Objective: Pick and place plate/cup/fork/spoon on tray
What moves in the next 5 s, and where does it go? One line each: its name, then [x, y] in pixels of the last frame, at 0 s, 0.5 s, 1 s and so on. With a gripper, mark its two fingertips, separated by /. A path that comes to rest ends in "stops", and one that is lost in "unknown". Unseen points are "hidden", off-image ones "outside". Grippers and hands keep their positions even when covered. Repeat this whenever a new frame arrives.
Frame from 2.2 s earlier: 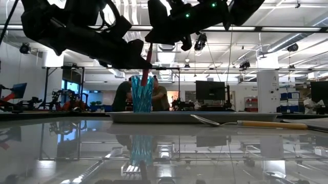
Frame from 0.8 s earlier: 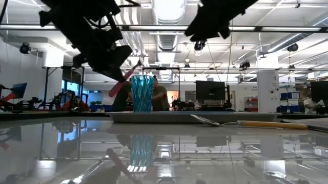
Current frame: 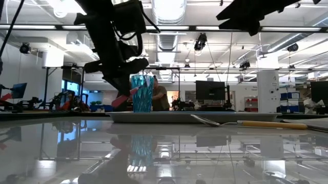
robot's left gripper: [126, 93]/[126, 93] [125, 96]/[129, 96] [136, 90]/[140, 89] [146, 37]/[146, 36] [132, 18]/[131, 17] [119, 10]/[118, 9] outside outside outside outside outside
robot's right gripper: [215, 12]/[217, 20] [219, 11]/[220, 19] [219, 11]/[220, 20] [207, 23]/[210, 34] [173, 32]/[180, 43] [146, 59]/[156, 65] [136, 85]/[149, 89] [130, 100]/[144, 103] [135, 103]/[149, 105] [139, 105]/[149, 106] [138, 110]/[145, 111]

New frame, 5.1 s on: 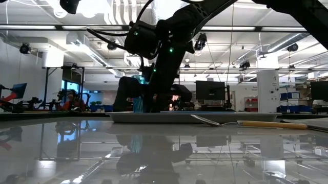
red-handled fork: hidden [143, 106] [141, 62] [140, 45] [139, 28] [139, 14] [137, 7] [136, 2] [137, 2] [137, 5] [137, 8]
robot's right gripper: [139, 110]/[143, 110] [137, 97]/[138, 97] [136, 53]/[136, 54] [132, 71]/[132, 72] [129, 34]/[130, 34] [139, 4]/[139, 5] outside outside outside outside outside

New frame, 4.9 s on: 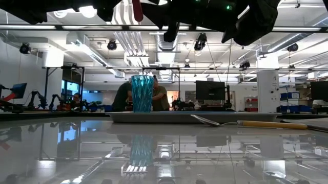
red-handled fork: [137, 7] [135, 11] [134, 13] [133, 15] [133, 17] hidden hidden hidden hidden [136, 20] [141, 27]
robot's left gripper: outside outside [135, 4]/[135, 3] [134, 7]/[134, 6] [133, 11]/[133, 11] [133, 12]/[133, 11] [133, 10]/[134, 9] [134, 8]/[134, 7] [134, 8]/[134, 7] [133, 11]/[134, 9] [131, 16]/[133, 13]
robot's right gripper: outside outside outside [146, 4]/[157, 9] [138, 5]/[151, 10] [130, 1]/[145, 3] [128, 15]/[142, 17] [130, 18]/[139, 19] [133, 19]/[135, 19] [132, 20]/[135, 21] [139, 28]/[142, 30]

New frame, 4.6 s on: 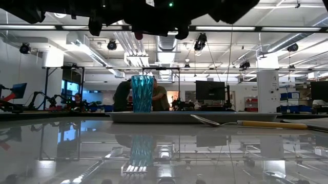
red-handled fork: [136, 20] [142, 28] [149, 70] [144, 92] [140, 107] [137, 110] [134, 110] stops
robot's left gripper: [133, 12]/[134, 9] [129, 17]/[131, 14] [114, 9]/[115, 5] [109, 2]/outside [108, 0]/outside [108, 1]/outside [109, 1]/outside [109, 4]/[110, 0] [121, 21]/[121, 21] [141, 68]/[141, 68] [145, 107]/[145, 107]
robot's right gripper: [133, 22]/[136, 23] [141, 32]/[143, 34] [148, 67]/[149, 68] [141, 88]/[142, 89] [132, 103]/[135, 105] [130, 97]/[134, 100] [130, 90]/[133, 93] [127, 80]/[135, 86] [160, 60]/[160, 61] [178, 57]/[178, 57] [178, 56]/[178, 56]

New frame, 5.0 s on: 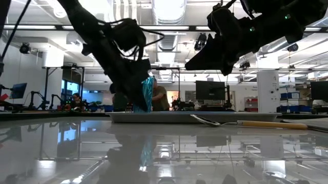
yellow-handled metal utensil: [250, 123] [250, 123] [250, 123] [250, 123] [250, 123] [250, 123] [242, 120] [203, 101] [165, 83] [147, 95] [145, 106]
robot's left gripper: [145, 107]/[145, 107] [136, 116]/[136, 116] [124, 105]/[124, 105] [136, 73]/[136, 73] [139, 40]/[139, 40] [129, 38]/[129, 38] [121, 32]/[121, 32] [113, 19]/[113, 19] [107, 20]/[107, 20] [105, 16]/[105, 16] [102, 13]/[102, 13]
robot's right gripper: [178, 56]/[178, 56] [178, 57]/[179, 57] [178, 57]/[179, 58] [178, 57]/[178, 58] [222, 79]/[222, 79] [236, 103]/[232, 103] [236, 127]/[233, 125] [199, 91]/[200, 91] [152, 67]/[154, 68] [139, 87]/[140, 88] [136, 102]/[138, 102]

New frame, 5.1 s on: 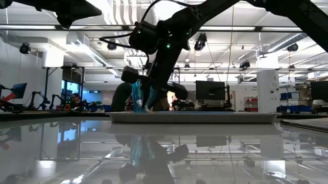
robot's left gripper: [101, 12]/[101, 12] [101, 12]/[101, 12] [101, 14]/[101, 14] [113, 32]/[113, 32] [116, 76]/[116, 76] [116, 105]/[116, 105] [127, 104]/[127, 104] [125, 113]/[125, 113] [125, 113]/[125, 113] [126, 112]/[126, 112] [129, 111]/[129, 111]
robot's right gripper: [138, 101]/[140, 102] [137, 100]/[145, 103] [141, 89]/[151, 92] [174, 65]/[176, 66] [208, 47]/[208, 47] [217, 19]/[217, 20] [224, 19]/[224, 19] stops

